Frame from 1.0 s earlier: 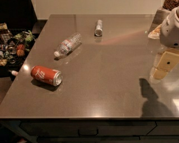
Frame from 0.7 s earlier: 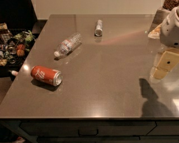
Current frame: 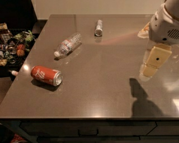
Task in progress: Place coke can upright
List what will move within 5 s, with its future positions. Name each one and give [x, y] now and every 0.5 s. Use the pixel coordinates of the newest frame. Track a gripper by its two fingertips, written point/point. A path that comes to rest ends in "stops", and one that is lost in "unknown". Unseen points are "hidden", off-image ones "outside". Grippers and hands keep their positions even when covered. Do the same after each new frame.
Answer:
red coke can: [46, 76] [46, 76] [46, 76] [46, 76] [46, 76] [46, 76] [46, 76] [46, 76] [46, 76] [47, 75] [49, 73]
robot gripper: [144, 79]/[139, 35] [118, 77]/[118, 36] [89, 77]/[96, 38] [66, 78]/[78, 41] [51, 80]/[68, 45] [42, 84]/[62, 50] [36, 87]/[57, 54] [31, 89]/[54, 57] [28, 91]/[51, 59] [33, 87]/[48, 64] [39, 80]/[48, 65]

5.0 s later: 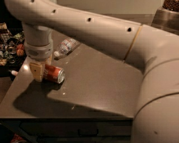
red coke can: [49, 73] [56, 63] [66, 52] [76, 47] [83, 47] [87, 48] [88, 51] [88, 53] [88, 55] [89, 56] [89, 58]
robot gripper: [39, 80]/[48, 65] [48, 70]/[55, 55] [56, 58]/[63, 45] [65, 50]/[71, 39] [73, 47]/[78, 36] [79, 47]/[83, 37] [81, 49]/[85, 40] [81, 52]/[86, 42] [81, 54]/[86, 44] [82, 56]/[87, 45] [82, 59]/[87, 45]

